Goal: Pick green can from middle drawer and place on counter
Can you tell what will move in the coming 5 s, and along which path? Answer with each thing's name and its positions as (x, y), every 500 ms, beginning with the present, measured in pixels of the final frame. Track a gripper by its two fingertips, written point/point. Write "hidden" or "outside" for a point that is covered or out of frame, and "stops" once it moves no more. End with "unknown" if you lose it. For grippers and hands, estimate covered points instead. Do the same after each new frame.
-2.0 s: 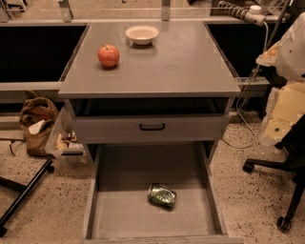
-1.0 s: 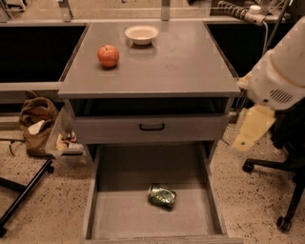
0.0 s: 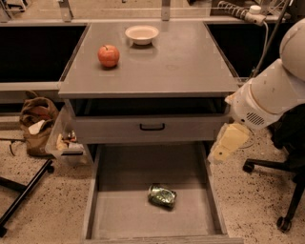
robot gripper: (213, 161)/(226, 100) (202, 169)/(218, 115) (190, 178)/(207, 132) (189, 179)/(206, 133) (186, 186)/(202, 141) (182, 194)/(198, 152) (180, 195)/(197, 153) (178, 197)/(195, 156) (171, 204)/(188, 164) (168, 210)/(183, 170) (163, 215)/(176, 176)

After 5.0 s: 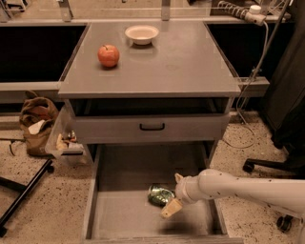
green can: (162, 196) (162, 196) (162, 196) (162, 195) (161, 193) (160, 191) (159, 172) (159, 155) (160, 149) (170, 136) (182, 115)
robot gripper: (163, 215)/(176, 176) (163, 216)/(176, 176) (161, 216)/(174, 178) (159, 214)/(172, 180) (159, 207)/(169, 181) (159, 200)/(165, 182) (158, 180)/(162, 165) (158, 161)/(161, 147) (158, 155)/(161, 141) (168, 142)/(170, 127) (180, 122)/(181, 106)

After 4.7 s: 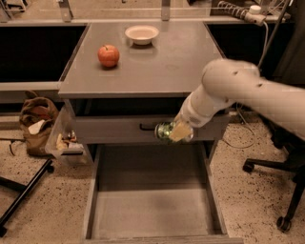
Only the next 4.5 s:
green can: (174, 132) (186, 107) (197, 82) (197, 68) (190, 66) (176, 71) stops
robot gripper: (172, 138)/(173, 123) (184, 113)/(185, 97) (196, 89)/(197, 72) (196, 76)/(198, 57) (189, 73)/(193, 55) (175, 78)/(181, 59) (176, 78)/(182, 60) (176, 78)/(182, 60) (177, 86)/(185, 55) (177, 93)/(188, 51)

